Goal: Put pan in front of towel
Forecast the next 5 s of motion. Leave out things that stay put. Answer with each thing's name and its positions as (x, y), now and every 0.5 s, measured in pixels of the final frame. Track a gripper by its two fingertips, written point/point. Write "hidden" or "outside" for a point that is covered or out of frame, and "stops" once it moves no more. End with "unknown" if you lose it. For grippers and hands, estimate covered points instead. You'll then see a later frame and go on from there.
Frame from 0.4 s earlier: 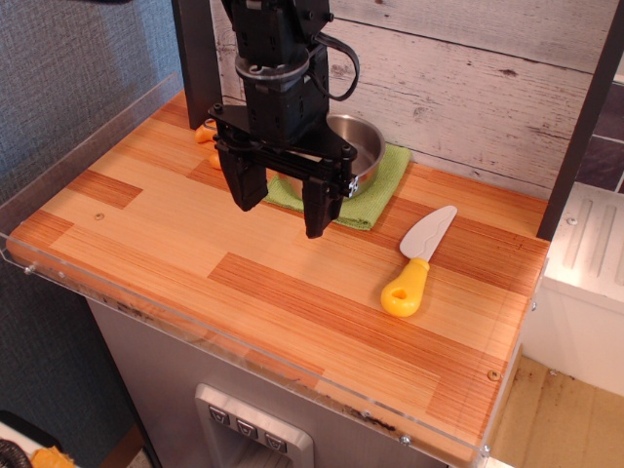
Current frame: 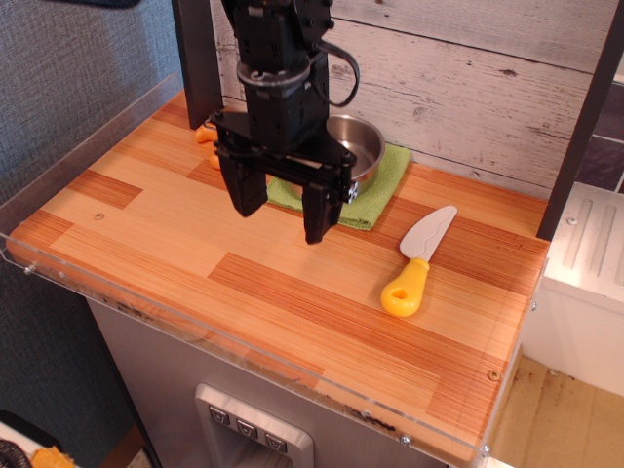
small steel pan: (325, 158) (325, 158) (325, 158) (325, 158) (322, 159) (304, 159) (272, 167) (239, 218) (224, 252) (236, 261) (239, 262)
black robot gripper: (249, 214)/(315, 241) (291, 188)/(355, 215) (334, 163)/(395, 189) (348, 165)/(399, 190) (341, 179)/(371, 200) (332, 157)/(349, 165) (293, 148)/(307, 153) (265, 219)/(279, 225) (244, 256)/(263, 267) (232, 243)/(267, 265) (194, 210)/(256, 234)

